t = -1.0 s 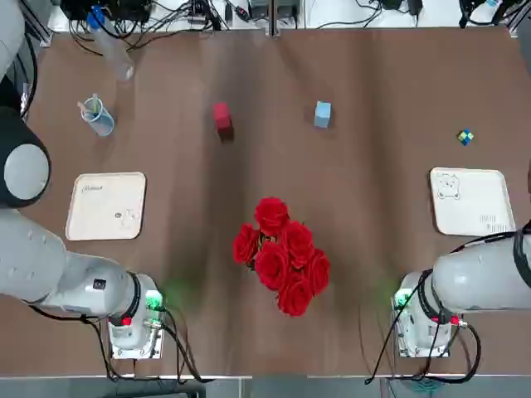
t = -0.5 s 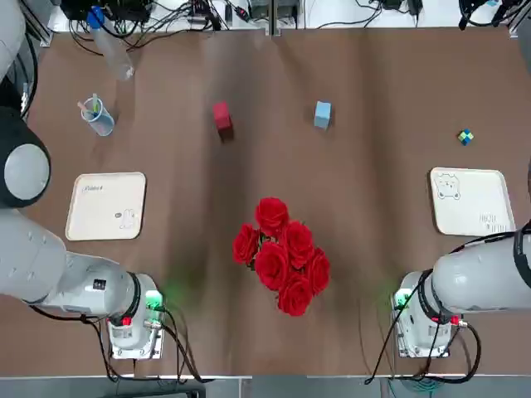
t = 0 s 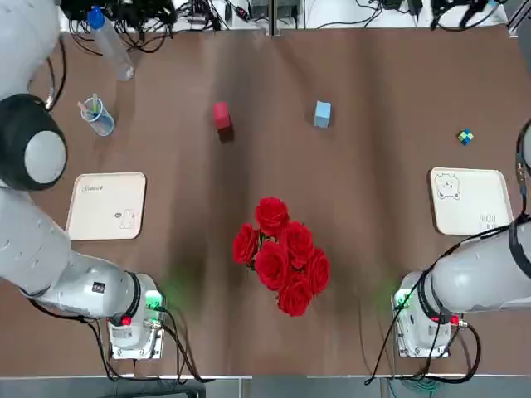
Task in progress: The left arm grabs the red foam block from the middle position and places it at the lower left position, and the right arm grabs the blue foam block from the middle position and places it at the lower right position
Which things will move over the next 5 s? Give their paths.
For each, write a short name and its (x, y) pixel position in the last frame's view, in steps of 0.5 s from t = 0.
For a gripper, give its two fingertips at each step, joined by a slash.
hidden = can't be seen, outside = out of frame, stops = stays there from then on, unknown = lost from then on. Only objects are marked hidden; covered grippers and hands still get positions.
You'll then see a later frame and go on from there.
red foam block: (222, 115) (222, 115) (222, 115) (222, 115) (222, 115) (222, 115) (210, 104) (168, 91) (123, 119) (94, 156) (88, 175)
blue foam block: (323, 114) (323, 114) (323, 114) (323, 114) (323, 114) (323, 114) (322, 115) (325, 109) (350, 73) (405, 45) (450, 46)
left gripper: (139, 35)/(170, 32) (183, 67)/(210, 62) (202, 92)/(226, 87) (209, 106)/(231, 102) (210, 111)/(231, 107) (212, 116)/(231, 113) (201, 104)/(220, 101) (158, 91)/(178, 87) (113, 121)/(133, 115) (84, 157)/(105, 152) (76, 164)/(98, 160)
right gripper: (432, 28)/(461, 27) (368, 50)/(393, 53) (325, 82)/(349, 85) (319, 96)/(340, 98) (318, 101)/(337, 104) (316, 107)/(333, 109) (315, 108)/(332, 111) (318, 101)/(335, 104) (343, 64)/(361, 66) (399, 34)/(417, 35) (444, 36)/(462, 37)

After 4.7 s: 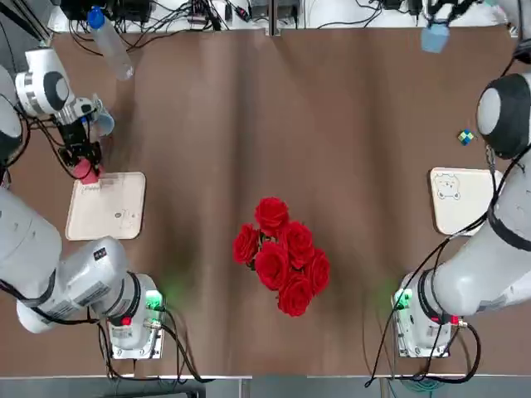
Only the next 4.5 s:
red foam block: (87, 170) (89, 178) (92, 185) (94, 193) stops
blue foam block: (434, 37) (460, 52) (486, 67) (512, 82) (498, 135) (491, 174) (487, 196) (487, 202) stops
left gripper: (77, 171)/(98, 166) (75, 160)/(98, 156) (74, 149)/(97, 146) (72, 138)/(97, 136) (81, 76)/(110, 71) (84, 41)/(115, 37) (86, 32)/(118, 28) stops
right gripper: (428, 27)/(446, 27) (455, 42)/(472, 44) (481, 57)/(497, 61) (508, 73)/(523, 78) (495, 127)/(508, 134) (489, 167)/(501, 171) (489, 185)/(502, 187) (492, 181)/(509, 180) (494, 126)/(513, 121) (494, 73)/(515, 66)

